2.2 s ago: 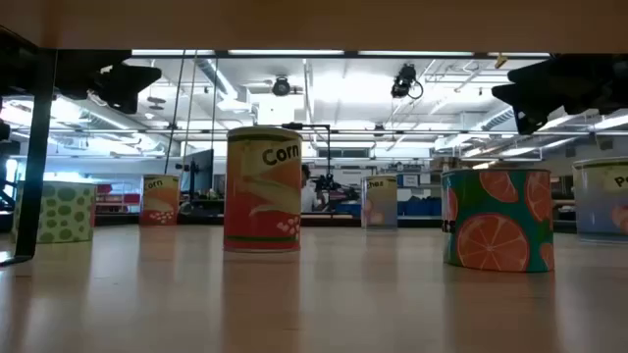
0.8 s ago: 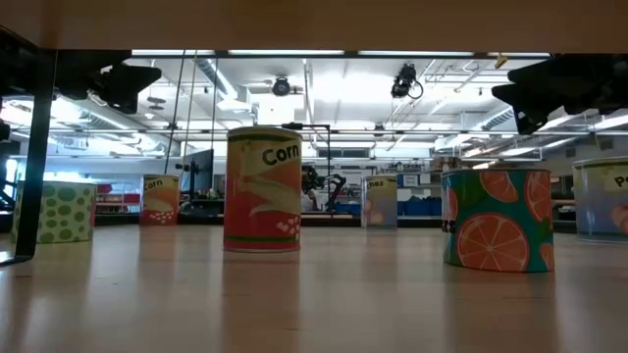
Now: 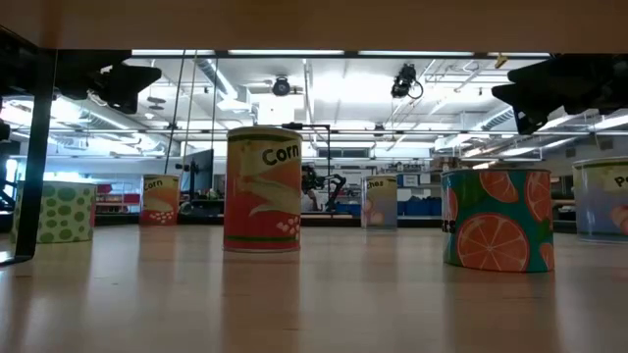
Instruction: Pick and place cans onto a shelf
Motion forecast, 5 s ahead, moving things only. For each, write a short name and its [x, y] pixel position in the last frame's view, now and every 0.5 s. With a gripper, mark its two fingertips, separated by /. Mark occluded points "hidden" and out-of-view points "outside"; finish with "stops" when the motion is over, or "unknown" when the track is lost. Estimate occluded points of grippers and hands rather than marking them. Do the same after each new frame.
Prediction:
robot's right gripper: [486, 79]/[473, 91] [486, 78]/[473, 91] [486, 78]/[473, 91] [472, 47]/[465, 67] [442, 29]/[443, 46] [355, 73]/[360, 88] [351, 145]/[370, 149] [351, 156]/[373, 156] [351, 166]/[380, 167] [354, 170]/[384, 172] [357, 179]/[386, 181]

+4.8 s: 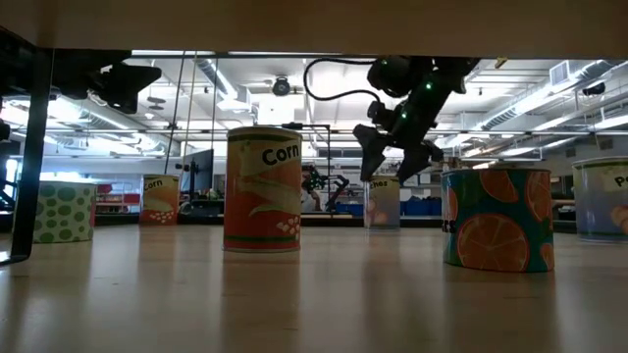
lavender peaches can: [382, 202] [378, 202] [364, 201] [347, 197] [331, 194] [342, 152] [391, 34] hidden hidden hidden hidden
robot's right gripper: [354, 174]/[384, 177] [357, 181]/[384, 185] [345, 177]/[366, 182] [335, 164]/[344, 174] [313, 171]/[318, 178] [315, 140]/[320, 151] outside outside outside outside outside

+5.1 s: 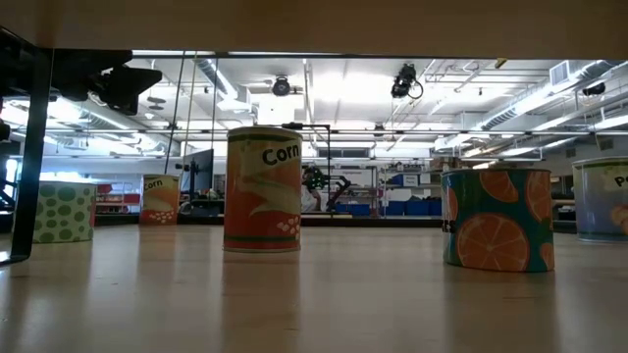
lavender peaches can: [608, 200] [608, 200] [608, 200] [608, 200] [598, 191] [568, 162] [538, 134] hidden hidden hidden hidden
robot's right gripper: outside/[471, 2] [510, 70]/[525, 83] [557, 123]/[567, 128] [552, 147]/[568, 150] [567, 162]/[582, 160] [586, 180]/[579, 180] [527, 125]/[524, 131] outside outside outside outside

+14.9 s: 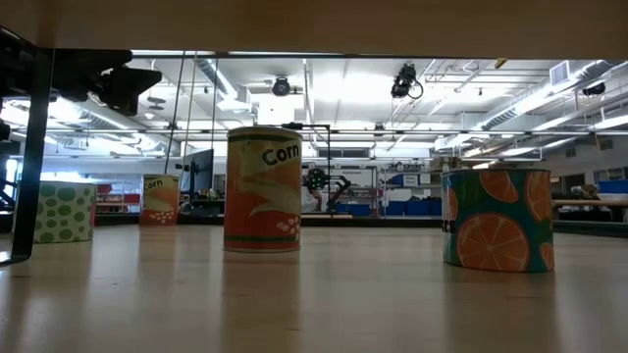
robot's left gripper: [159, 79]/[132, 61] [159, 79]/[132, 61] [159, 79]/[132, 61] [159, 79]/[132, 61] [159, 79]/[132, 61] [159, 79]/[132, 61] [159, 79]/[132, 61] [159, 79]/[132, 61] [169, 83]/[154, 68] stops
robot's right gripper: outside outside outside outside/[406, 9] outside/[411, 14] outside [350, 49]/[403, 73] [378, 126]/[437, 138] [395, 156]/[461, 170] [391, 152]/[456, 167] [406, 150]/[465, 169]

